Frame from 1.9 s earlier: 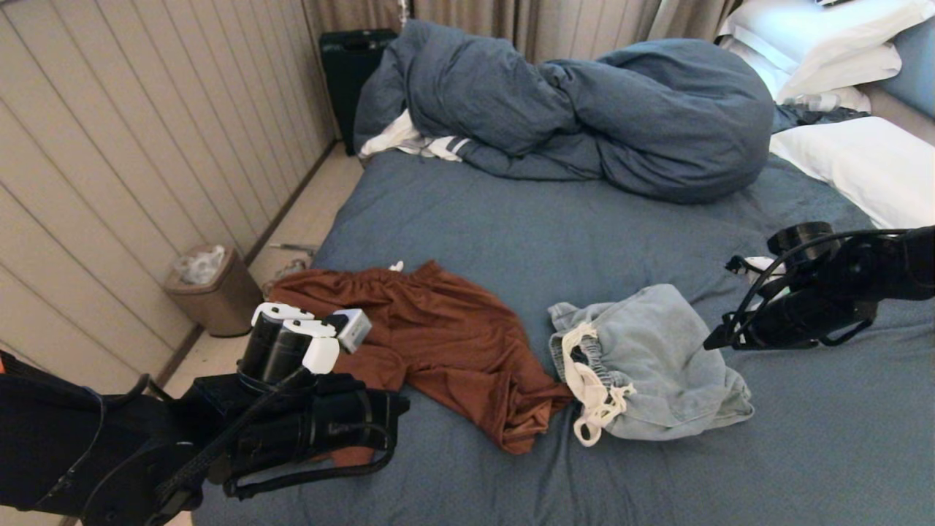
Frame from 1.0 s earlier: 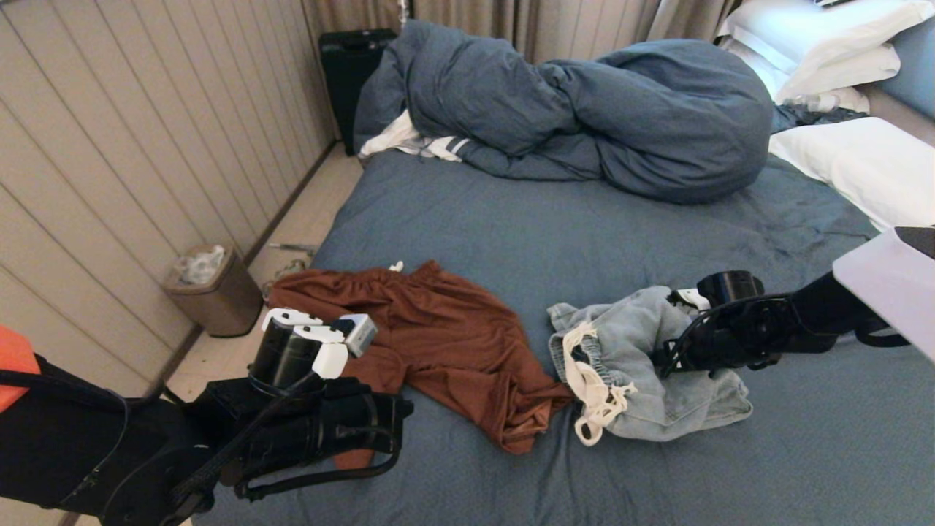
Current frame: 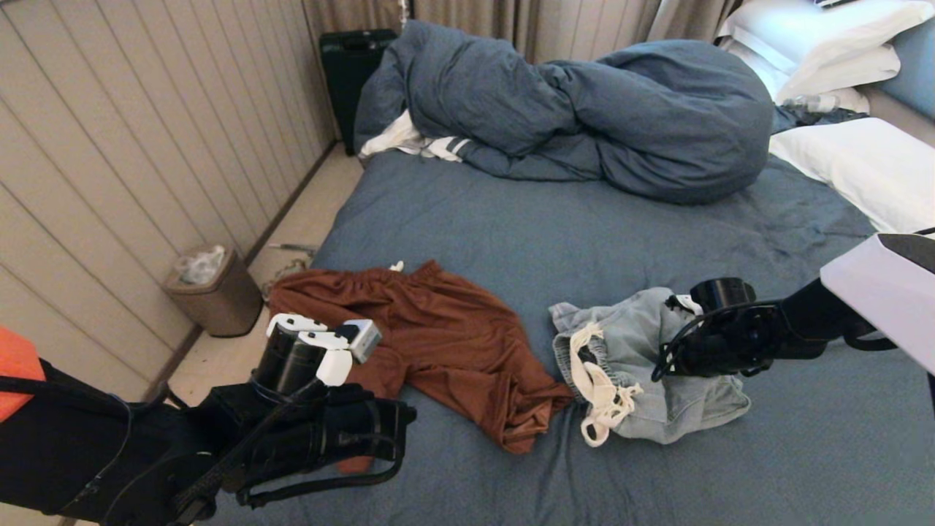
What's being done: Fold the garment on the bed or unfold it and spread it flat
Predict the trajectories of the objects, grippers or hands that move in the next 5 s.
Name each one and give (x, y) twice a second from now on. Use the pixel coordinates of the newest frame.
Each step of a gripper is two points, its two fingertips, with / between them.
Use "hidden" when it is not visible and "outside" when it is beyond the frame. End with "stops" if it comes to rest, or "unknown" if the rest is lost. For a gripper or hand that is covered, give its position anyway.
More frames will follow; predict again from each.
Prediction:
light blue denim shorts: (650, 367) (692, 358) (735, 351) (779, 351) stops
robot's left gripper: (412, 411)/(413, 411) (412, 413)/(414, 413) (414, 412)/(415, 412) (414, 414)/(416, 414) (415, 415)/(416, 415) (416, 412)/(417, 412) (416, 402)/(417, 403) (401, 339)/(402, 339) (406, 350)/(407, 350) (399, 361)/(400, 361) (399, 363)/(400, 363)
robot's right gripper: (662, 367)/(680, 366) (705, 358)/(715, 359) (774, 341)/(786, 343) (822, 335)/(851, 338) (813, 318)/(865, 328) (821, 281)/(856, 291) (694, 280)/(695, 280) (583, 292)/(584, 292) (508, 359)/(533, 353) (484, 401)/(526, 385) (497, 399)/(504, 396)

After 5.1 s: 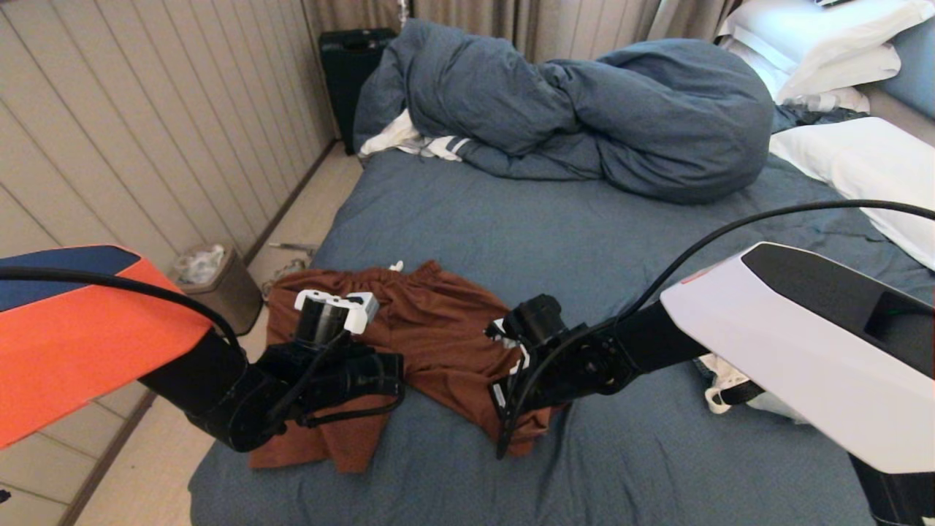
rust brown shorts: (402, 355) (402, 356) (408, 362) (450, 372) (493, 381) (527, 388) (555, 395) (569, 399) stops
robot's left gripper: (399, 363)/(400, 363) (398, 360)/(399, 360) (389, 338)/(390, 338) (387, 332)/(388, 332) (386, 334)/(388, 334) (387, 337)/(388, 337) (390, 341)/(391, 341) (400, 338)/(401, 338) (426, 295)/(427, 295) (471, 303)/(476, 303) (465, 310)/(497, 315)
robot's right gripper: (500, 400)/(501, 399) (507, 382)/(508, 381) (566, 374)/(568, 374) (613, 384)/(615, 384) (682, 380)/(684, 380) (756, 379)/(758, 379) (771, 384)/(793, 384) (730, 340)/(766, 342) (691, 330)/(693, 330) (686, 349)/(688, 349) (686, 358)/(688, 358)

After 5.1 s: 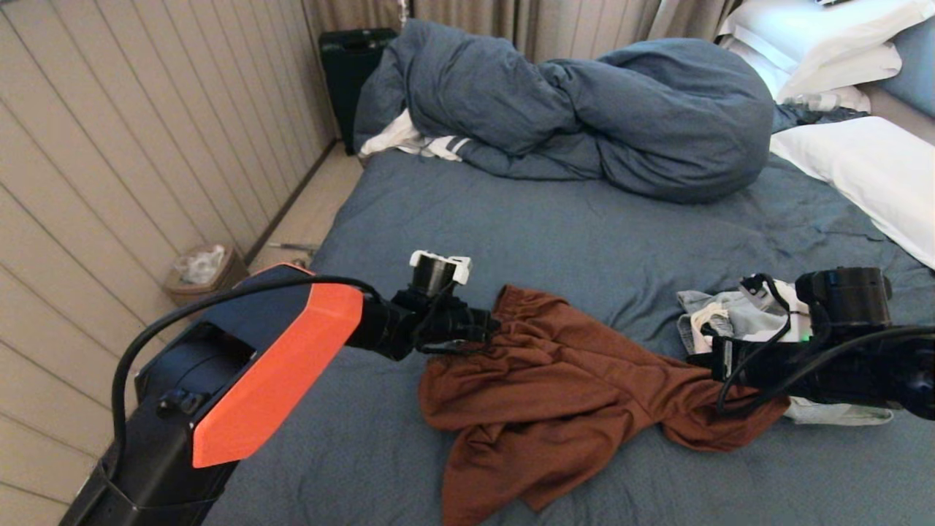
rust brown shorts: (570, 399) (570, 399) (570, 399) (569, 398) (552, 386) (521, 371) (491, 357) (462, 344) stops
robot's left gripper: (464, 315)/(500, 321) (464, 330)/(506, 342) (468, 332)/(507, 345) (486, 336)/(488, 337) (478, 284)/(481, 284) (465, 235)/(468, 235) (415, 220)/(418, 220) (371, 239)/(374, 239) (356, 246)/(378, 247) (353, 252)/(396, 252) (348, 334)/(367, 333)
robot's right gripper: (686, 360)/(688, 360) (687, 363)/(689, 363) (688, 362)/(690, 363) (689, 364)/(691, 364) (690, 362)/(692, 362) (688, 366)/(690, 366) (668, 380)/(669, 380) (661, 385)/(663, 385) (661, 390)/(662, 390) (661, 394)/(662, 394) (627, 415)/(629, 415)

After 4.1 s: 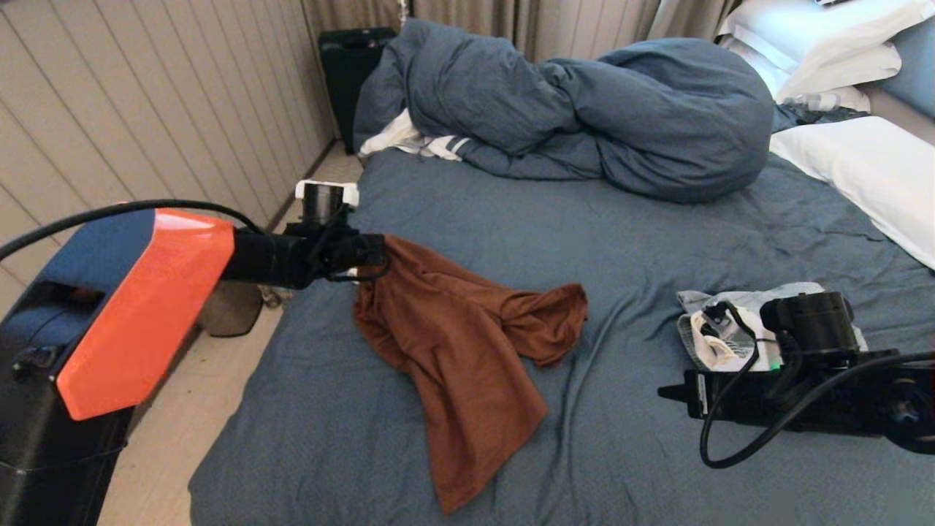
rust brown shorts: (459, 348) (459, 348) (459, 348) (459, 348) (459, 348) (459, 348) (459, 348) (459, 348) (463, 346) (475, 348) (499, 360)
robot's left gripper: (352, 244)/(381, 244) (350, 278)/(394, 278) (355, 329)/(357, 329) (351, 331)/(352, 331) (350, 333)/(351, 333) (350, 335)/(351, 334) (350, 334)/(351, 334) (352, 334)/(353, 334) (352, 334)/(353, 334) (350, 332)/(352, 332) (373, 356)/(374, 356)
robot's right gripper: (660, 392)/(661, 392) (656, 397)/(657, 397) (611, 425)/(613, 425) (513, 426)/(515, 425) (460, 469)/(495, 445) (435, 498)/(483, 460) (442, 491)/(488, 455) (465, 474)/(468, 472) (473, 465)/(475, 464) (576, 476)/(578, 475) (677, 474)/(679, 473)

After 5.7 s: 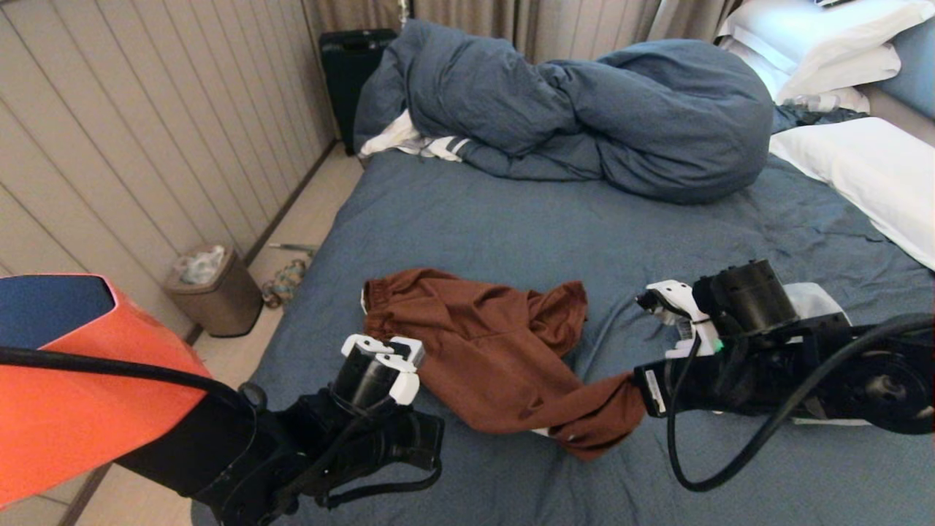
robot's left gripper: (431, 418)/(432, 419) (428, 396)/(429, 396) (395, 330)/(396, 330) (396, 292)/(397, 292) (446, 302)/(447, 302) (447, 291)/(448, 291) (427, 310)/(428, 310) (384, 341)/(412, 339) (371, 329)/(412, 326) (380, 329)/(410, 327) (399, 340)/(401, 340)
robot's right gripper: (633, 380)/(635, 380) (623, 372)/(625, 372) (625, 383)/(627, 382) (625, 394)/(626, 394) (625, 396)/(627, 396) stops

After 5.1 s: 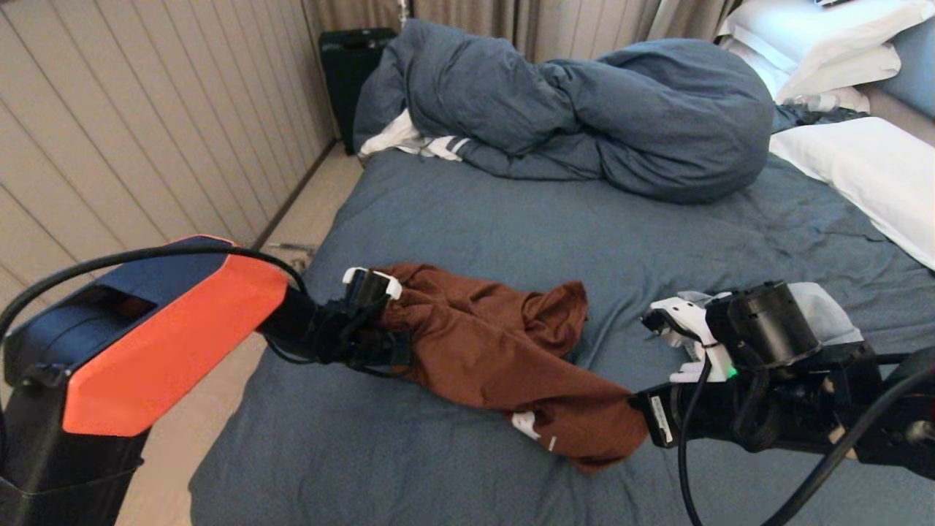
rust brown shorts: (498, 355) (483, 371) (475, 409) (481, 435) (486, 424) (482, 395) (463, 361) (454, 355) (447, 355) stops
robot's left gripper: (396, 351)/(397, 351) (363, 375)/(365, 375) (326, 435)/(328, 436) (311, 497)/(313, 498) (321, 418)/(323, 418) (320, 338)/(321, 338) (320, 293)/(322, 293) (324, 286)/(326, 286) (316, 287)/(329, 287) (288, 290)/(328, 288) (285, 295)/(333, 293)
robot's right gripper: (631, 400)/(633, 399) (645, 434)/(647, 433) (681, 487)/(683, 485) outside (692, 456)/(694, 455) (607, 331)/(610, 330) (572, 286)/(574, 286) (556, 275)/(558, 275) (541, 279)/(556, 276) (529, 278)/(567, 270) (531, 272)/(580, 263)

